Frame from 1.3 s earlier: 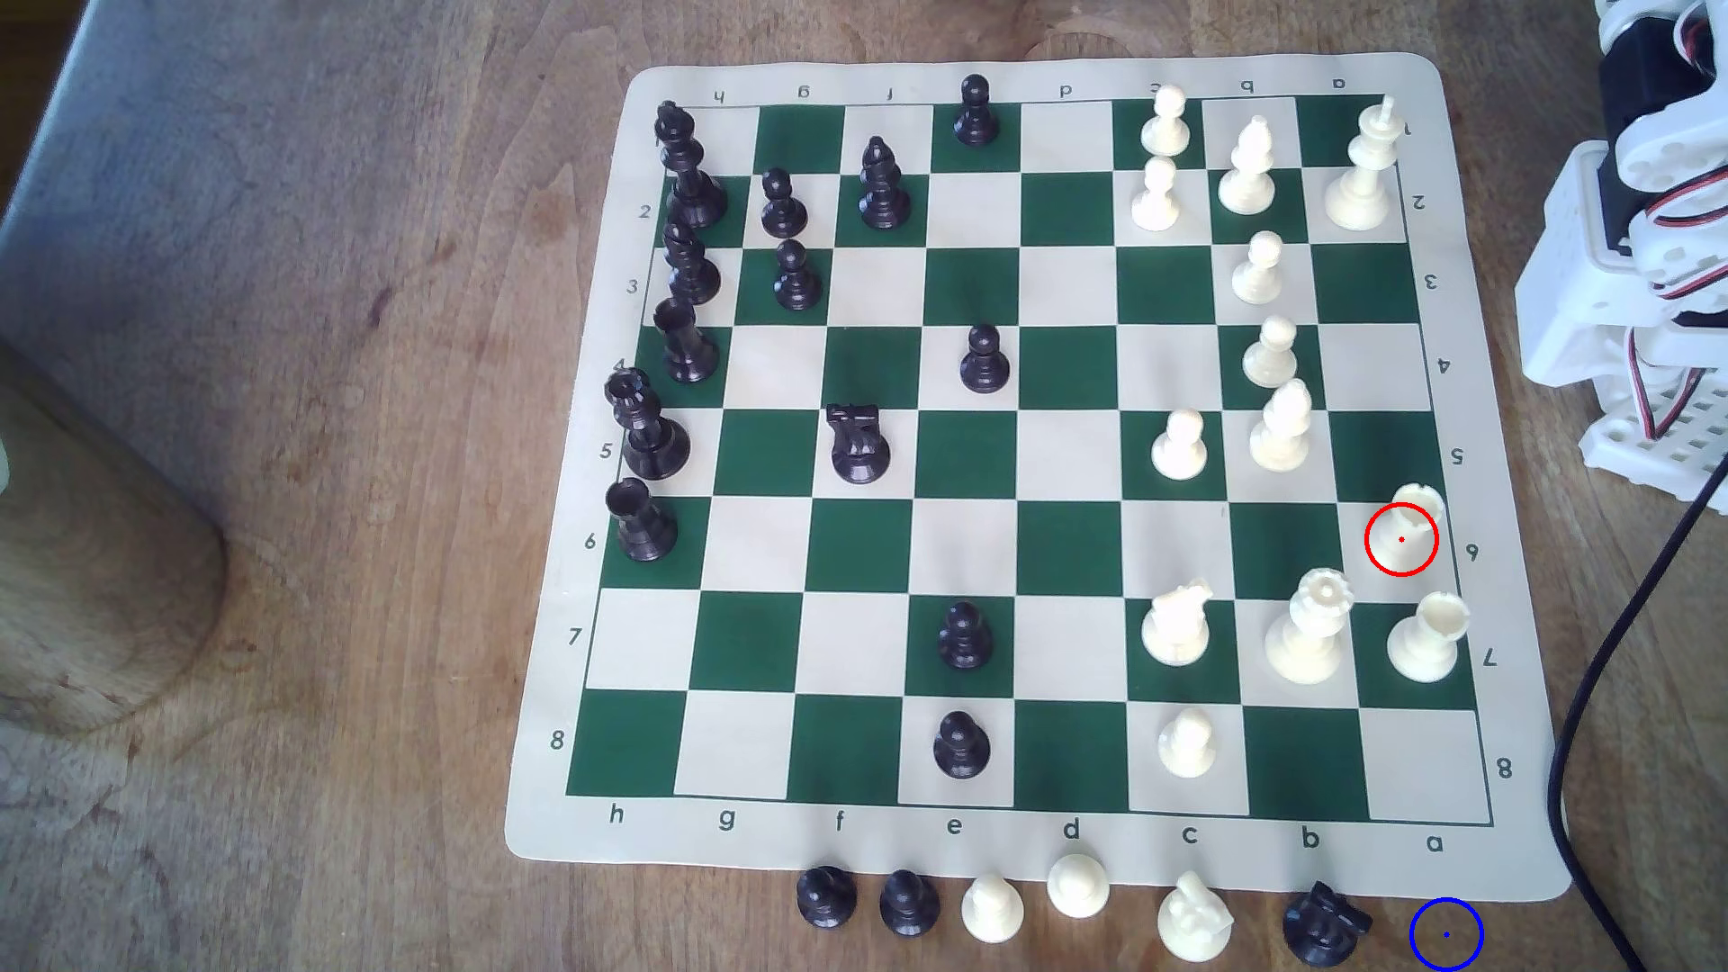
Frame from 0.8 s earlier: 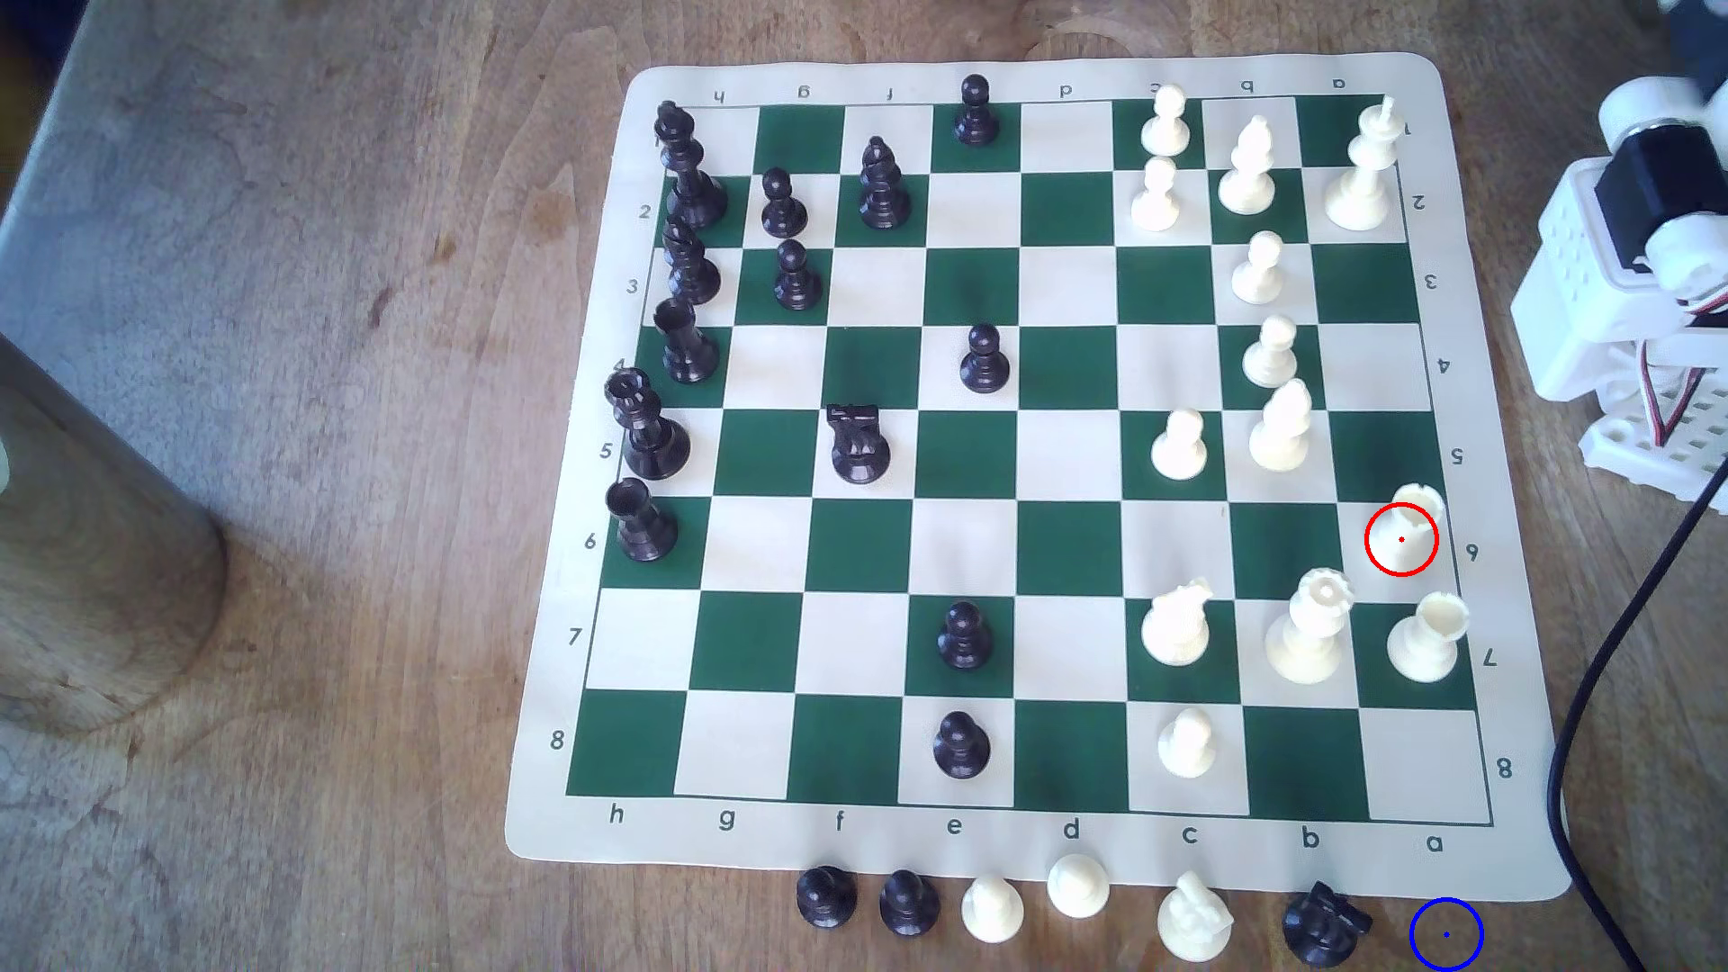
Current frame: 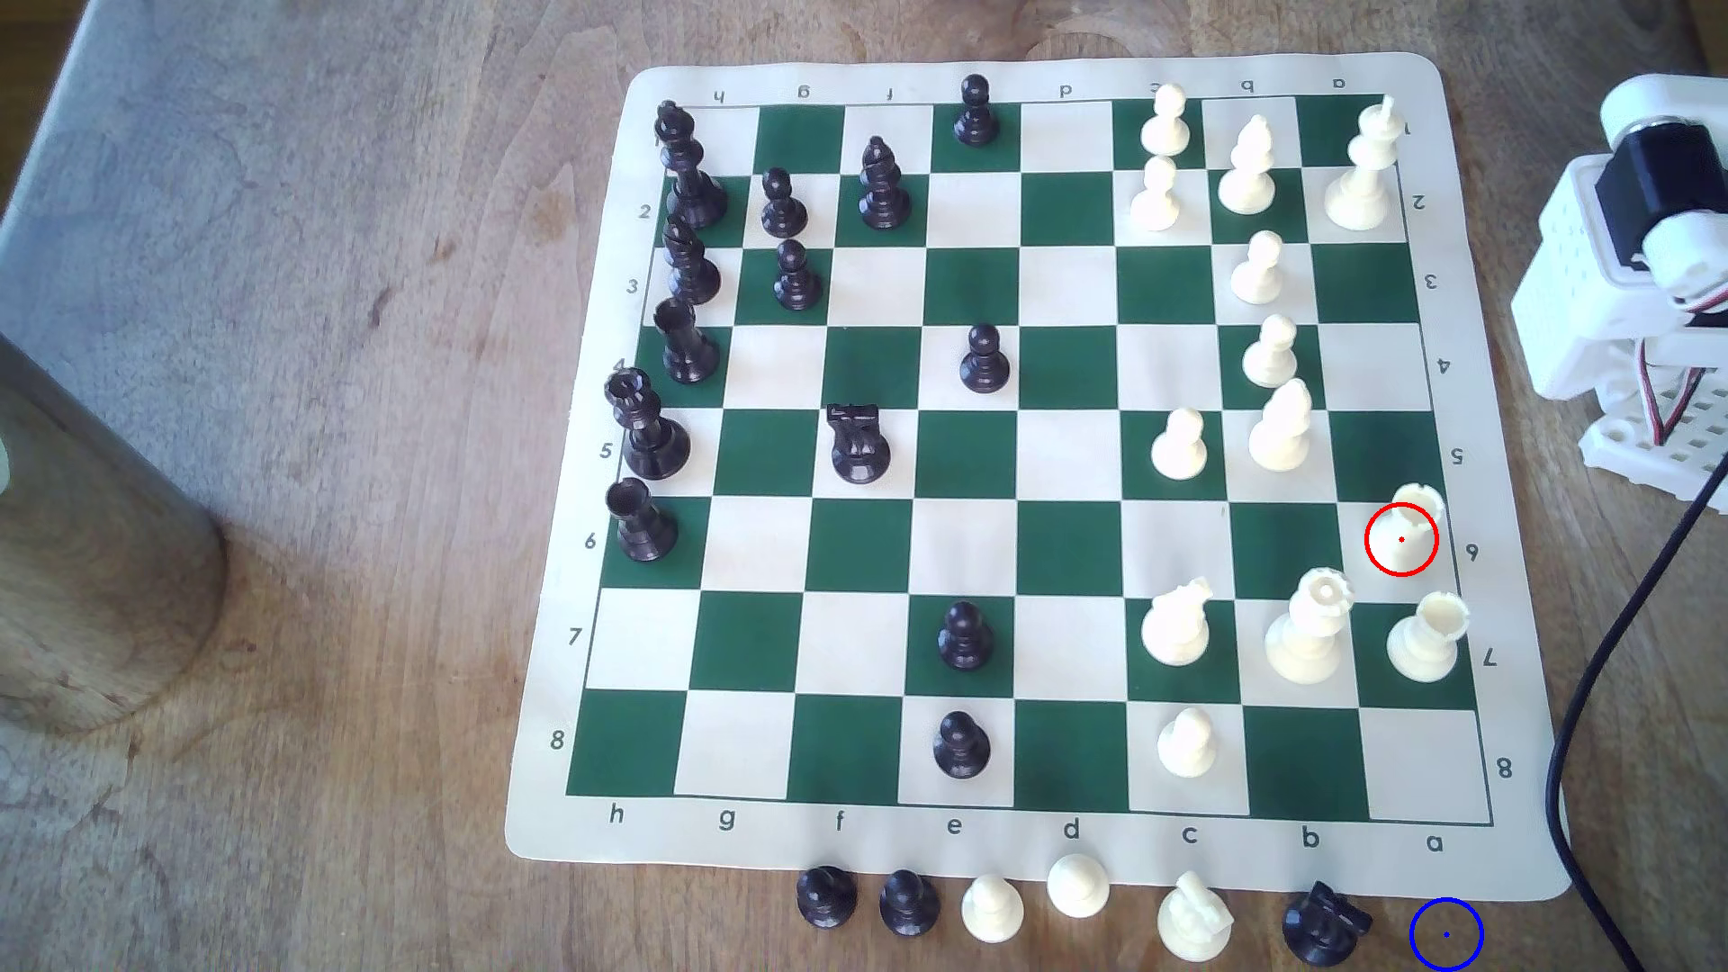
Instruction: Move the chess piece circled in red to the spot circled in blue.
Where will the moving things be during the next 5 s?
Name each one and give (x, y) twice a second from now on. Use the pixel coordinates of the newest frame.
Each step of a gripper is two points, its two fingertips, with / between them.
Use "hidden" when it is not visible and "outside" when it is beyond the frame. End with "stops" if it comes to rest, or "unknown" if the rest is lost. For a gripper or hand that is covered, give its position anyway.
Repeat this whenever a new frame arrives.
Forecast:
white rook: (1404, 529) (1404, 529) (1404, 529) (1404, 529) (1404, 529) (1404, 529) (1391, 508) (1407, 645) hidden hidden hidden
gripper: outside (1476, 293)/(1500, 323) (1459, 409)/(1509, 464) (1417, 462)/(1463, 515) (1420, 483)/(1459, 528) (1400, 505)/(1426, 537) (1386, 486)/(1403, 506) (1393, 604)/(1416, 625) (1419, 782)/(1445, 802) (1445, 852)/(1471, 871) (1454, 895)/(1481, 914)

